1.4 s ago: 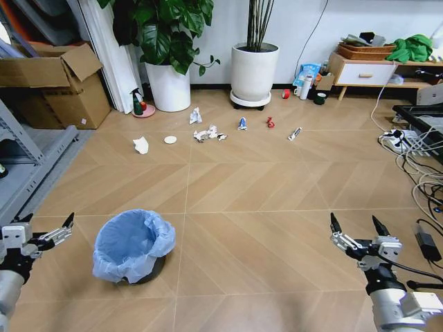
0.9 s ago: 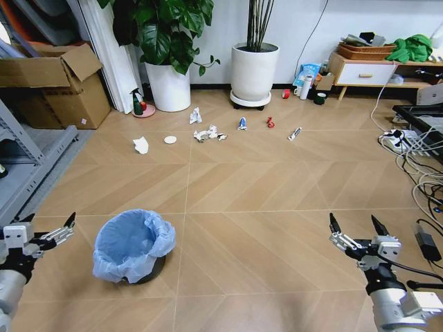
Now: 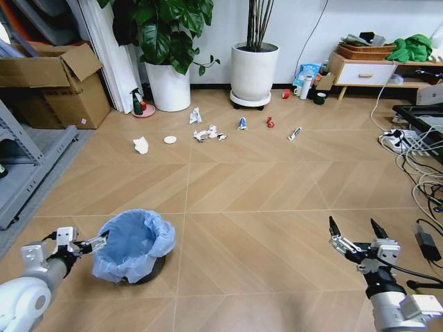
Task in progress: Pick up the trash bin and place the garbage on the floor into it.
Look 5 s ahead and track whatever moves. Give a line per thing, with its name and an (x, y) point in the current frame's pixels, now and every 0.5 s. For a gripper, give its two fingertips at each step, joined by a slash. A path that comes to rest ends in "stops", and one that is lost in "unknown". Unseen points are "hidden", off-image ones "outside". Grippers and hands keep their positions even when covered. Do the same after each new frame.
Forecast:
trash bin with blue liner: (134, 246) (134, 248) (133, 249) (130, 249) (120, 239) (110, 230) (103, 222) stops
pale blue face mask: (141, 145) (141, 145) (141, 145) (142, 146) (148, 147) (154, 149) (159, 152) (162, 163) (164, 173) (169, 187) (177, 202)
round white lid: (170, 140) (170, 140) (170, 140) (171, 140) (177, 141) (183, 143) (188, 146) (193, 156) (197, 166) (203, 178) (212, 191)
large torn crumpled paper: (210, 134) (210, 134) (210, 134) (211, 134) (217, 136) (222, 137) (228, 140) (235, 149) (241, 158) (250, 169) (261, 181)
robot's left gripper: (78, 235)/(107, 232) (88, 242)/(110, 239) (100, 244)/(108, 242) (103, 240)/(103, 240) (65, 217)/(66, 217) (58, 211)/(58, 211) (62, 215)/(63, 215) stops

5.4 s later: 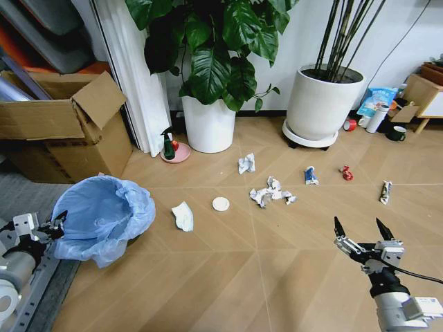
trash bin with blue liner: (103, 220) (104, 220) (109, 221) (114, 223) (112, 228) stops
pale blue face mask: (183, 216) (189, 243) (193, 260) stops
round white lid: (221, 204) (230, 227) (235, 241) stops
large torn crumpled paper: (272, 193) (286, 213) (294, 226) stops
robot's left gripper: (64, 213)/(64, 213) (64, 213)/(64, 213) (67, 213)/(67, 213) (76, 213)/(76, 213) (74, 221)/(74, 221) (71, 226)/(71, 226) (72, 223)/(73, 223) stops
robot's right gripper: (374, 220)/(338, 219) (374, 219)/(338, 219) (367, 220)/(332, 220) (328, 224)/(301, 226) (289, 226)/(268, 232) (240, 225)/(223, 235) (218, 238)/(202, 253) (203, 252)/(187, 267) (201, 256)/(185, 272) (198, 262)/(182, 279) (196, 264)/(186, 275)

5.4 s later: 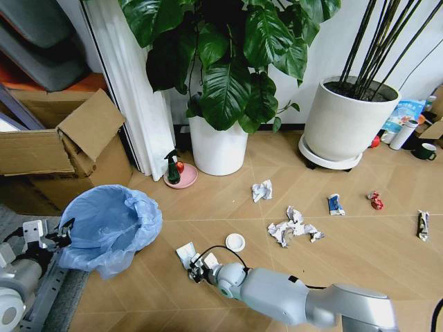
trash bin with blue liner: (111, 230) (112, 230) (120, 233) (135, 234) (140, 237) (138, 236) (137, 236) (136, 234) (134, 233) stops
pale blue face mask: (190, 260) (192, 259) (204, 221) (195, 165) (140, 170) (123, 192) (126, 203) (133, 221) (136, 234) stops
robot's left gripper: (72, 221)/(72, 221) (73, 221)/(73, 221) (83, 222)/(83, 222) (98, 221)/(99, 221) (108, 222)/(108, 222) (107, 221)/(107, 221) (105, 220)/(105, 220) (105, 219)/(105, 219) (100, 218)/(101, 218) stops
robot's right gripper: (192, 267)/(188, 271) (193, 268)/(193, 268) (202, 231)/(202, 231) (200, 176)/(200, 176) (129, 177)/(128, 178) (127, 206)/(127, 206) (136, 208)/(131, 216) (149, 195)/(137, 219) (213, 175)/(194, 185) (259, 214)/(239, 216) (258, 233)/(239, 235)

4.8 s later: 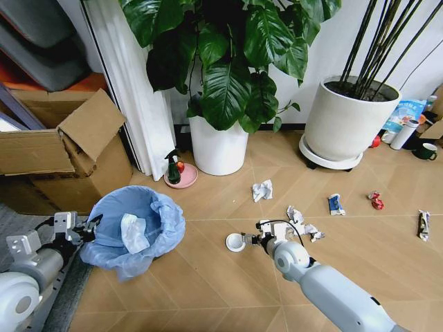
trash bin with blue liner: (134, 231) (134, 232) (134, 232) (133, 232) (133, 232) (134, 232) (136, 235) (138, 239) (141, 243) stops
pale blue face mask: (135, 233) (134, 234) (134, 234) (134, 234) (134, 234) (135, 234) (136, 237) (138, 242) (141, 245) stops
round white lid: (235, 242) (235, 242) (235, 242) (235, 242) (239, 242) (241, 244) (217, 216) (174, 169) (141, 196) (143, 215) (147, 216)
robot's left gripper: (100, 217)/(100, 217) (100, 218)/(100, 218) (100, 218)/(100, 218) (99, 217)/(99, 217) (99, 218)/(99, 218) (99, 218)/(99, 218) (100, 219)/(101, 219) (105, 224)/(105, 224) (109, 225)/(110, 225) stops
robot's right gripper: (262, 231)/(242, 233) (252, 236)/(233, 239) (256, 239)/(237, 241) (254, 241)/(237, 244) (249, 243)/(242, 245) (248, 247)/(247, 247) (242, 217)/(242, 217) (180, 162)/(180, 162) (143, 182)/(143, 182) (143, 205)/(143, 206) (147, 203)/(147, 214)

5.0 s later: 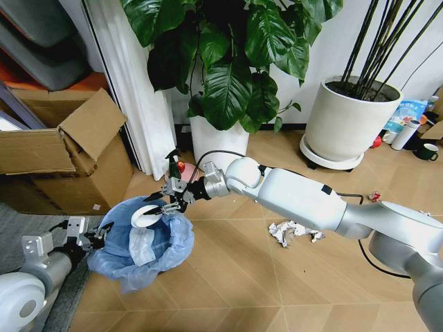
round white lid: (147, 216) (154, 241) (158, 250) (158, 248) (158, 247) (157, 248) (156, 248) (156, 249) (157, 251) stops
large torn crumpled paper: (295, 228) (295, 228) (295, 228) (295, 228) (295, 228) (295, 228) (295, 228) (295, 227) (282, 214) (249, 184) (203, 169)
robot's right gripper: (147, 203)/(147, 214) (152, 194)/(153, 219) (227, 165)/(208, 173) (286, 205)/(266, 203) (299, 236)/(280, 229) (296, 239)/(277, 231) (287, 234)/(276, 230) (282, 233)/(281, 233) (277, 215)/(277, 215) (248, 184)/(248, 184) (202, 153)/(202, 153)

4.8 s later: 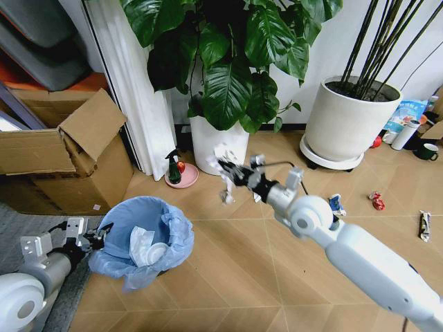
large torn crumpled paper: (225, 169) (170, 168) (130, 158) (135, 185) (139, 207) (143, 212) (146, 228) (148, 246) (147, 243) stops
robot's right gripper: (223, 163)/(223, 163) (172, 159)/(172, 159) (128, 154)/(128, 154) (124, 181)/(124, 181) (136, 206)/(136, 206) (147, 208)/(146, 208) (152, 214)/(143, 219) (165, 192)/(143, 203) (254, 169)/(233, 172) (335, 202)/(310, 199) (352, 216)/(326, 211)

